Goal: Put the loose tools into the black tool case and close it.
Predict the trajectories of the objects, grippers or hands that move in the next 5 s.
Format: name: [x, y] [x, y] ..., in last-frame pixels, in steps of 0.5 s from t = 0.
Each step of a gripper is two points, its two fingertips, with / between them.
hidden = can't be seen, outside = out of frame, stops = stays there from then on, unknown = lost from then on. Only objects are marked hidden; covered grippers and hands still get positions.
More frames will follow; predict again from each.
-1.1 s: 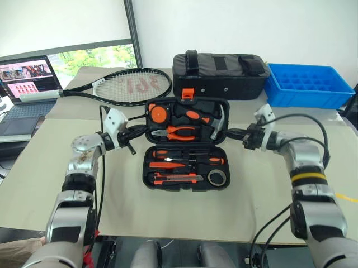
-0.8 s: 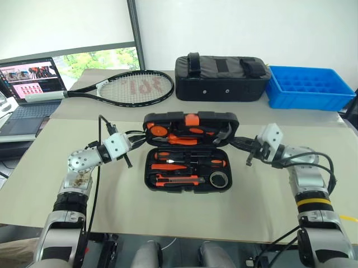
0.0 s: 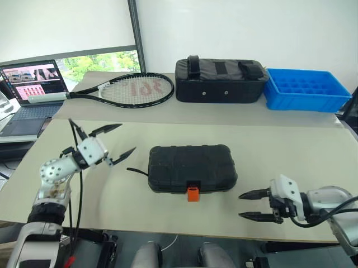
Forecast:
black tool case with orange latch: [192, 169] [183, 152] [183, 149] [183, 149] [183, 149] [183, 148] stops
left gripper: [123, 124]/[136, 147] [158, 97]/[170, 122] [181, 124]/[190, 148] [189, 128]/[196, 151] stops
right gripper: [238, 197]/[238, 214] [217, 156]/[212, 168] [223, 154]/[215, 164] [210, 167]/[200, 176] [205, 161]/[197, 169] [202, 160]/[196, 167] [201, 159]/[194, 166] [200, 158]/[194, 164] [201, 157]/[194, 162] [203, 151]/[195, 159] [208, 146]/[198, 155]

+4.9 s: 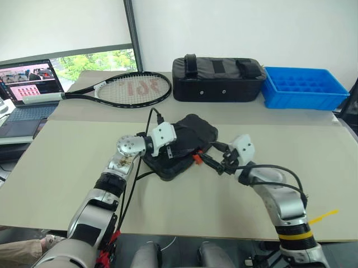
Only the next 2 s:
left gripper: [187, 127]/[195, 149] [187, 127]/[195, 149] [186, 127]/[194, 149] [186, 127]/[194, 149] [146, 137]/[159, 155]
right gripper: [210, 143]/[198, 153] [203, 160]/[197, 164] [201, 155]/[199, 158] [200, 156]/[199, 157] [237, 152]/[226, 165]

